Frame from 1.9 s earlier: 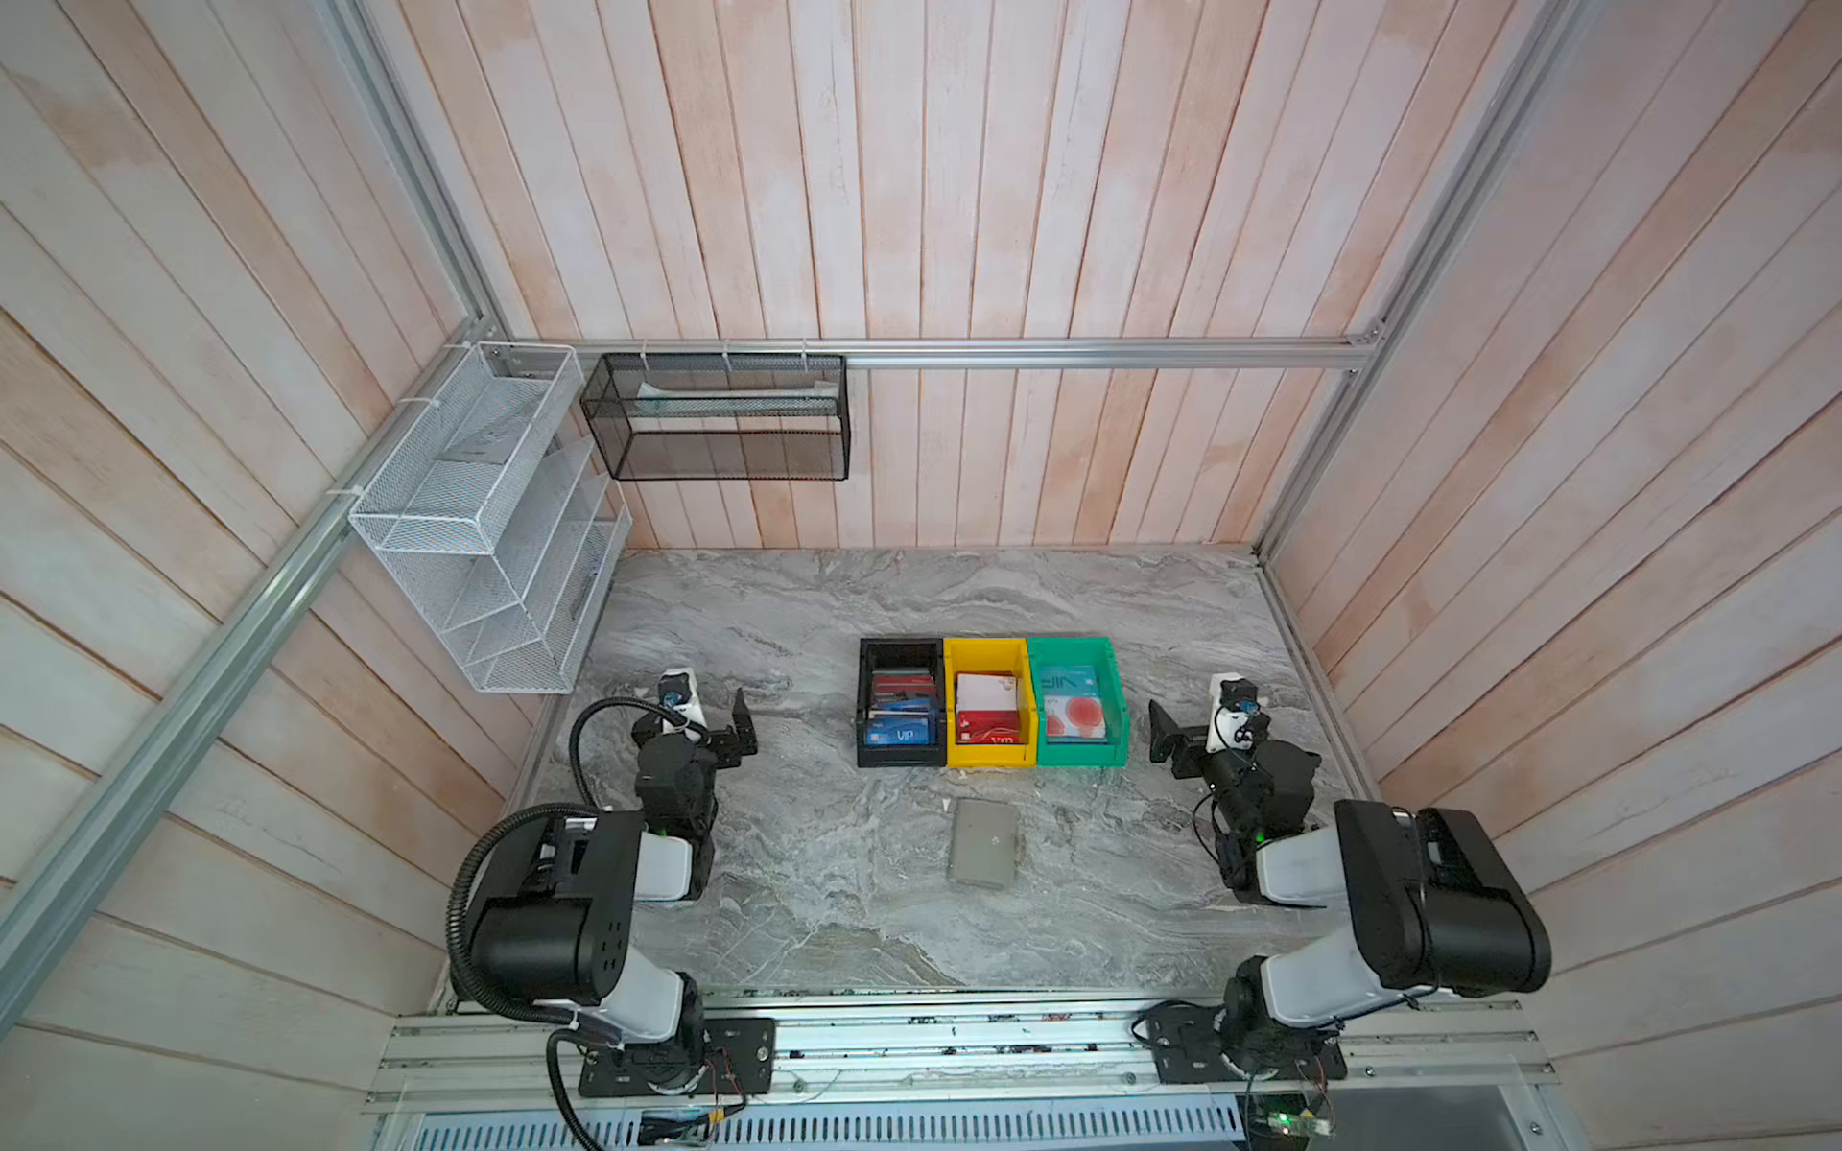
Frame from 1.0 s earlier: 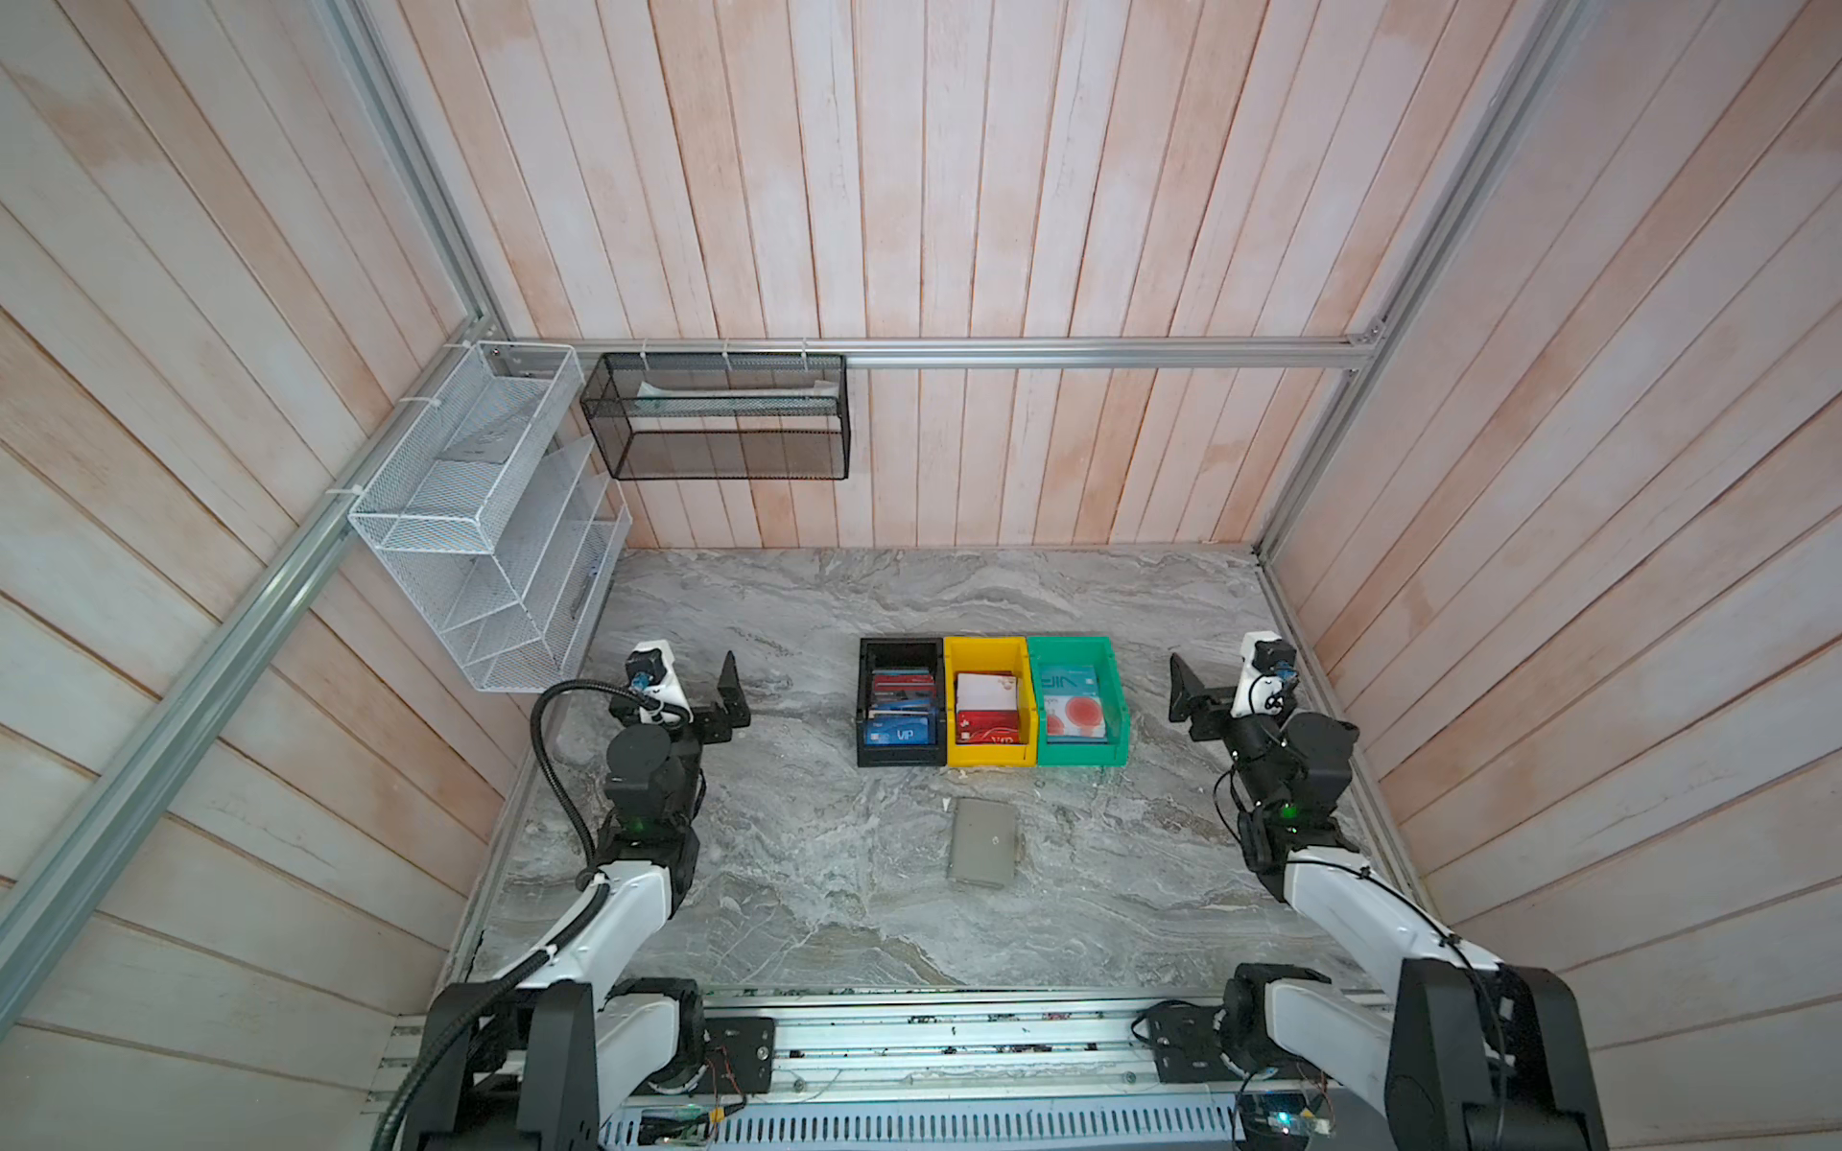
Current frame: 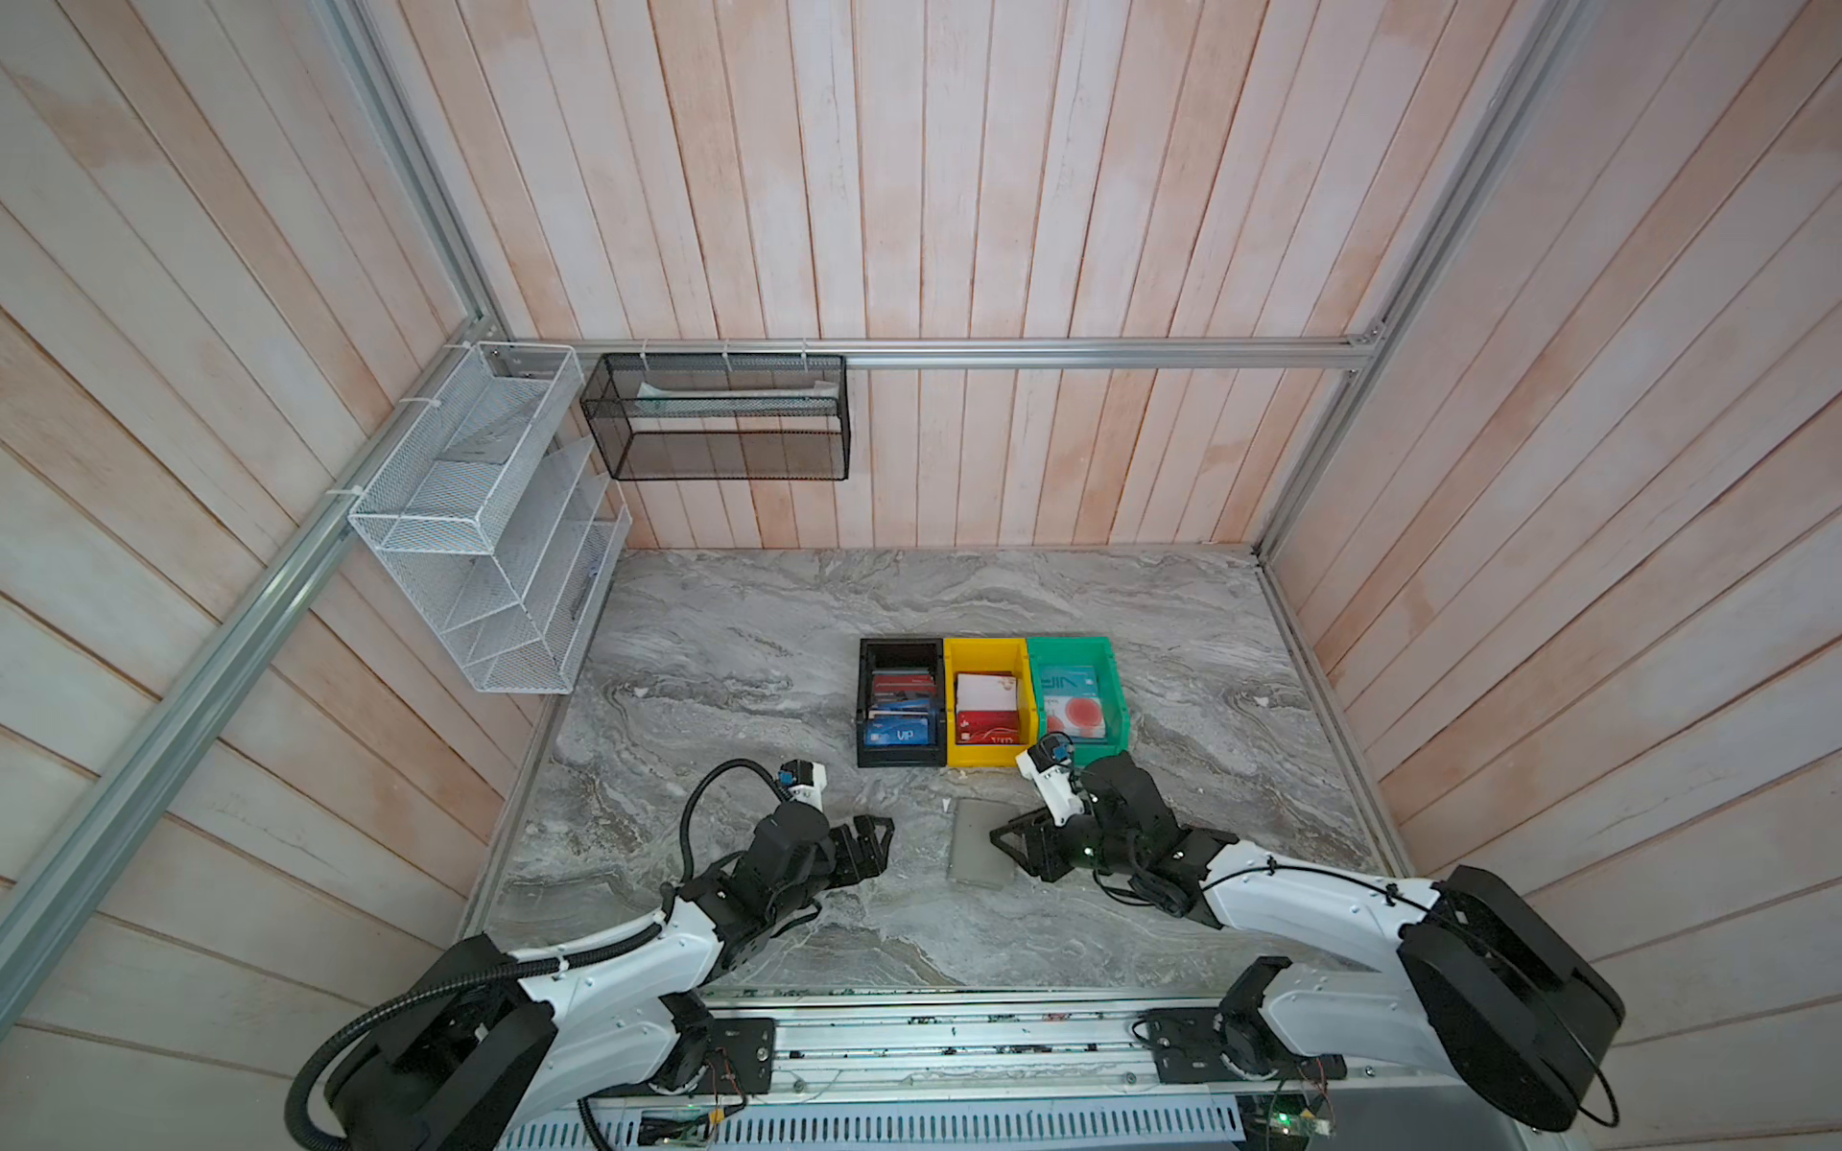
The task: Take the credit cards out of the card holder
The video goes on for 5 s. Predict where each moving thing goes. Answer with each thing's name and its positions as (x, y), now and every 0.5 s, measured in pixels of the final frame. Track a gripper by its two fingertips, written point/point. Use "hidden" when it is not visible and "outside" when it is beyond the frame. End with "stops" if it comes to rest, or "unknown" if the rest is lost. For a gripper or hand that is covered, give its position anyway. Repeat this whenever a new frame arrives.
grey card holder: (984, 840) (984, 840) (983, 840) (977, 842) (965, 852) (950, 862) (949, 834) (935, 830) (922, 834) (914, 841) (898, 850)
robot's left gripper: (839, 836)/(891, 825) (879, 823)/(916, 813) (890, 821)/(922, 812) (924, 838)/(942, 834) (931, 842)/(948, 837) (921, 847)/(938, 843) (900, 835)/(916, 829) (849, 839)/(868, 830) (823, 839)/(843, 827) (817, 847)/(837, 836) (802, 847)/(822, 835)
robot's right gripper: (993, 836)/(1010, 826) (1021, 816)/(1040, 812) (1004, 824)/(1021, 820) (993, 824)/(1008, 819) (982, 830)/(995, 825) (957, 856)/(965, 851) (946, 837)/(946, 836) (949, 808)/(949, 807) (913, 831)/(929, 823) (877, 842)/(891, 832) (853, 869)/(863, 860)

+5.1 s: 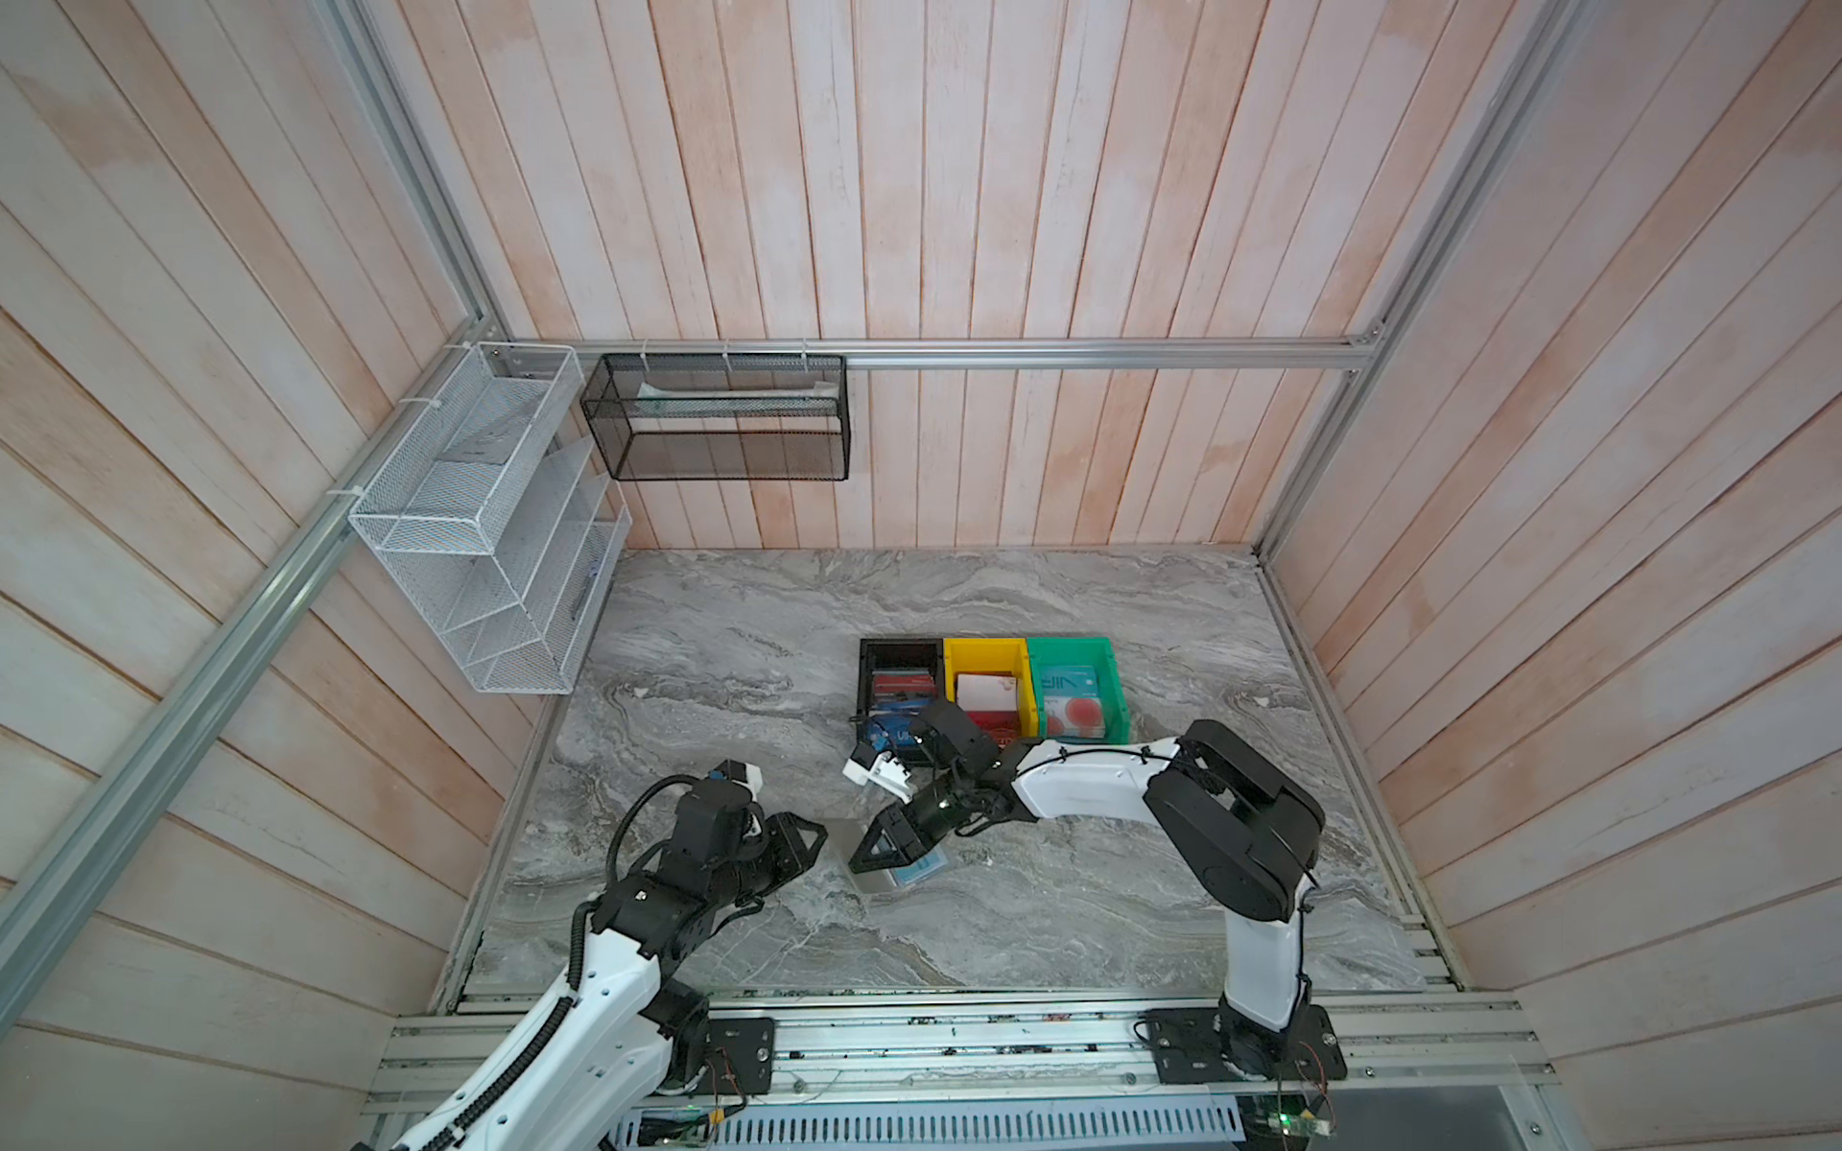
robot's left gripper: (806, 845)/(826, 832) (830, 847)/(844, 835) (834, 857)/(848, 845) (839, 849)/(852, 836) (869, 823)/(884, 809) (877, 868)/(892, 854) (859, 878)/(872, 864) (864, 871)/(877, 857) stops
robot's right gripper: (852, 868)/(861, 861) (864, 882)/(869, 879) (881, 826)/(886, 823) (913, 843)/(918, 842) (915, 844)/(920, 843) (918, 846)/(921, 844) (924, 831)/(928, 829) stops

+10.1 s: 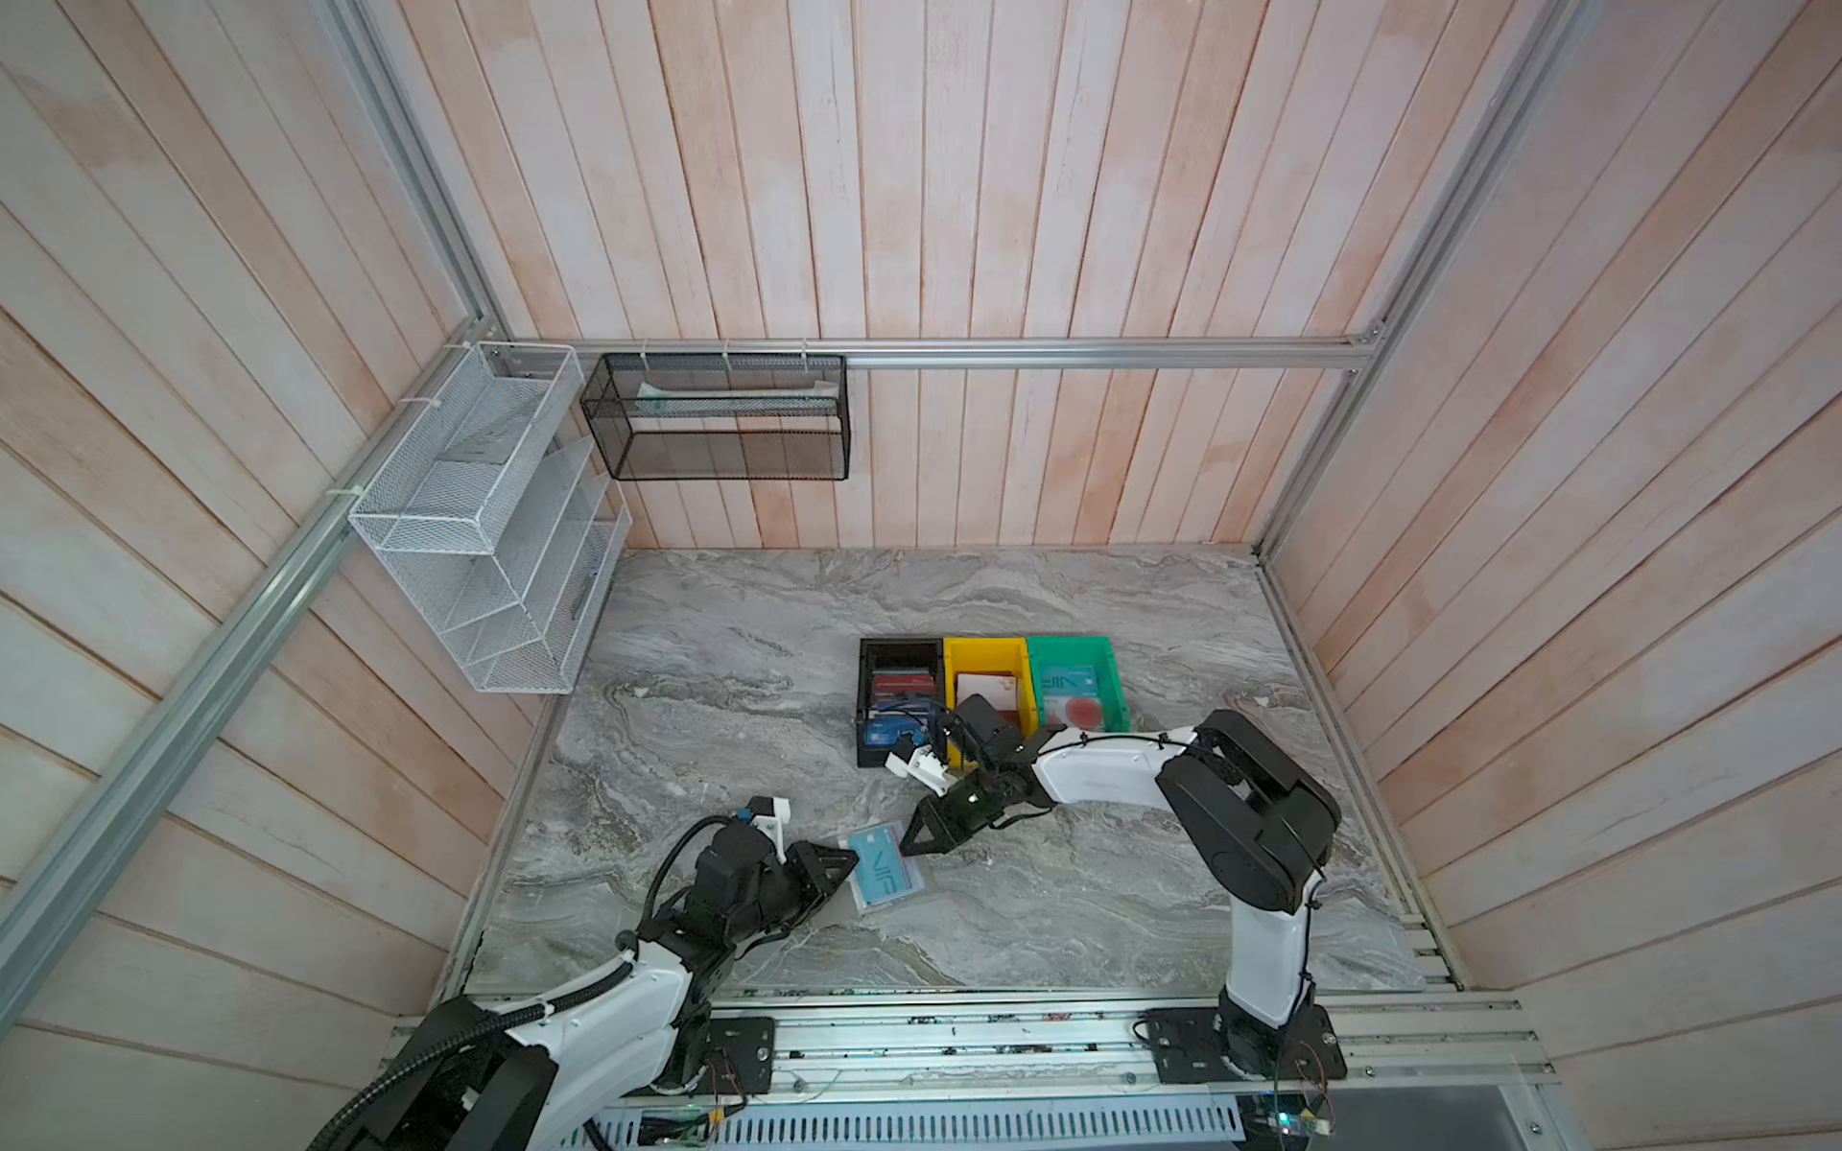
grey card holder: (861, 875) (859, 875) (858, 875) (858, 875) (858, 875) (858, 875) (861, 873) (873, 867) (899, 858) (915, 854) (921, 852)
robot's right gripper: (902, 852)/(905, 850) (900, 852)/(904, 850) (900, 852)/(904, 850) (900, 852)/(903, 850) (900, 852)/(903, 851) (900, 852)/(903, 851) (913, 849)/(916, 848) (923, 846)/(926, 845) (955, 834)/(959, 833) (960, 827)/(971, 824) (936, 824)/(946, 820)

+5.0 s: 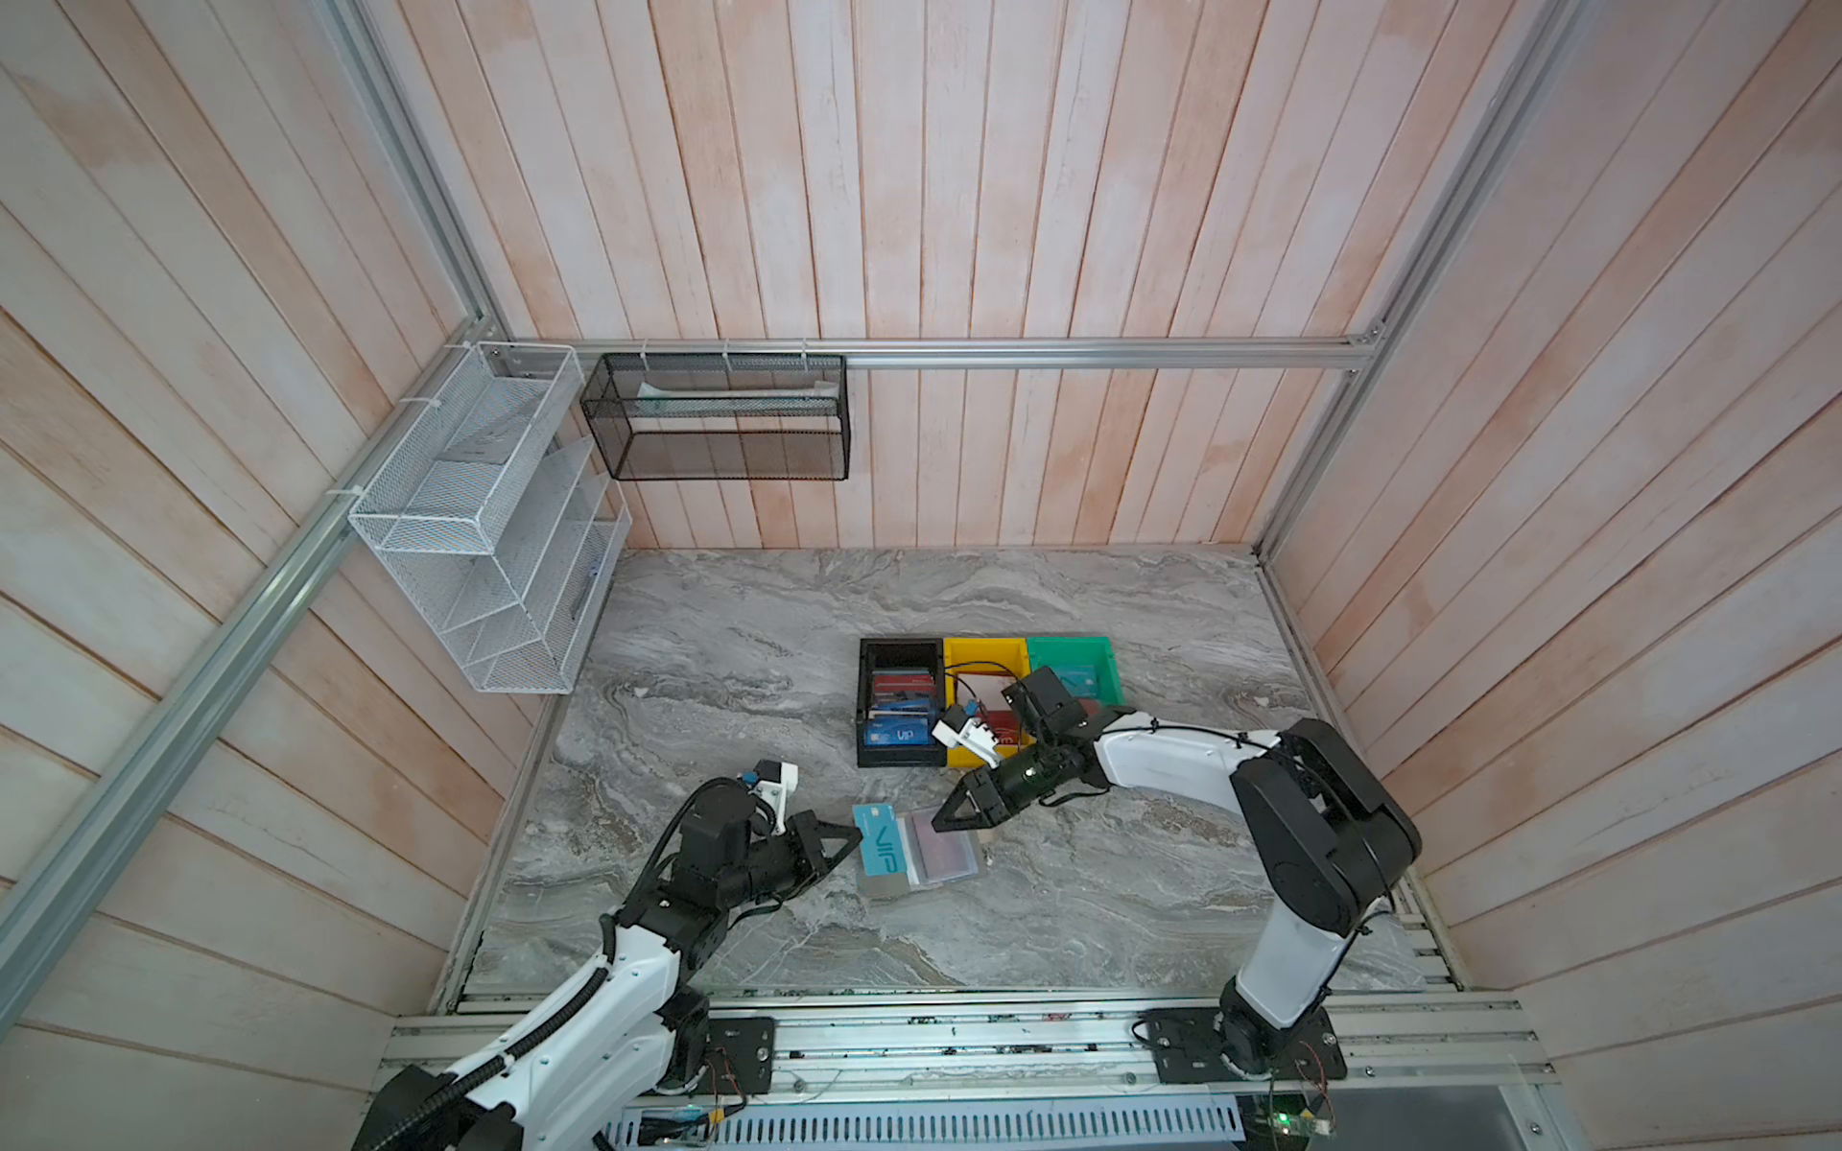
teal credit card: (878, 837) (888, 830) (889, 826) (889, 828) (889, 831) (922, 822) (1019, 726) (1084, 666) (1088, 676) (1082, 688) (1074, 691)
robot's right gripper: (934, 826)/(944, 822) (916, 849)/(923, 844) (904, 847)/(909, 843) (899, 837)/(902, 835) (900, 837)/(900, 837) (926, 837)/(926, 837) (1022, 708)/(1022, 709) (1085, 672)/(1085, 672) (1090, 674)/(1090, 675) (1081, 684)/(1081, 685) (1074, 684)/(1074, 684)

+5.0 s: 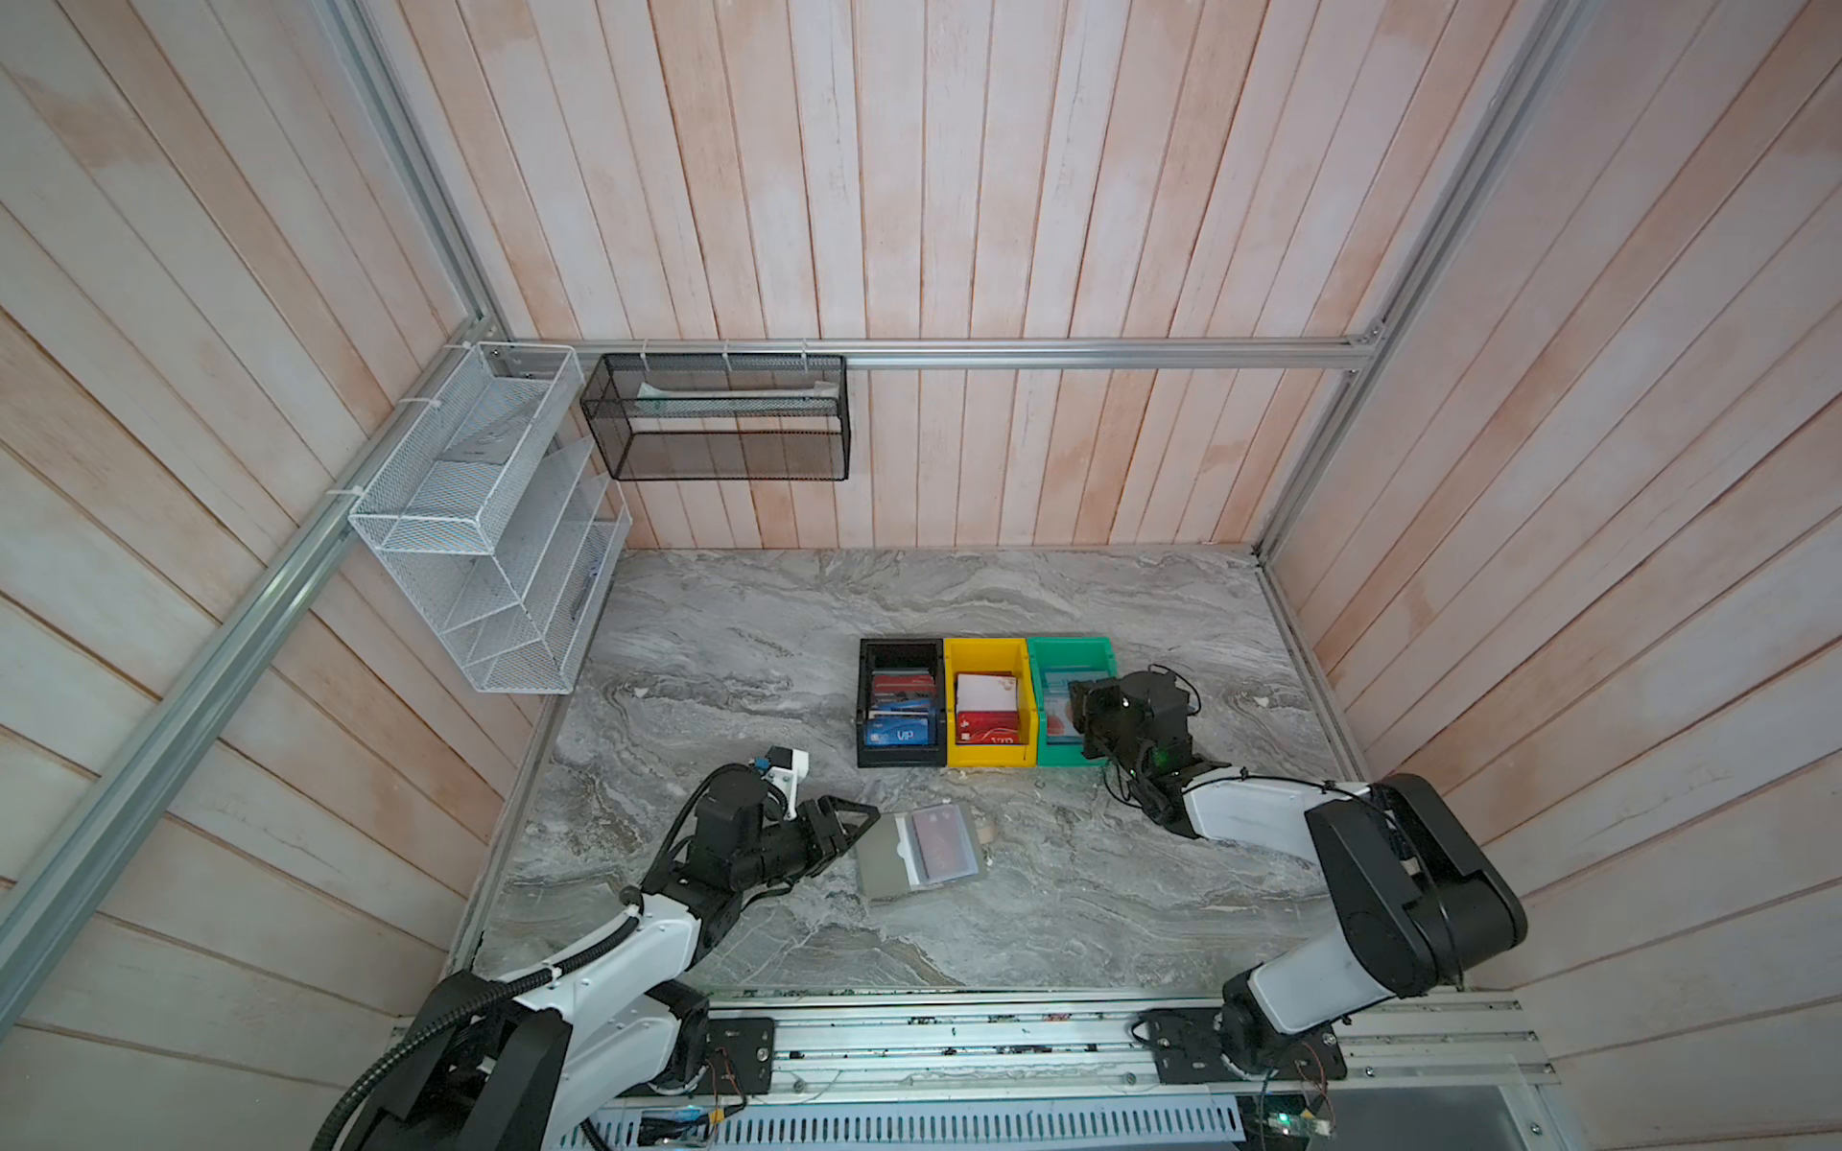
robot's right gripper: (1074, 684)/(1074, 684) (1072, 670)/(1072, 670) (1066, 669)/(1066, 669) (1061, 666)/(1061, 666) (1060, 664)/(1060, 664) (1058, 657)/(1057, 671) (1059, 653)/(1058, 670) (1062, 644)/(1062, 662) (1068, 689)/(1078, 698) (1006, 788)/(1006, 788) (970, 830)/(971, 830)

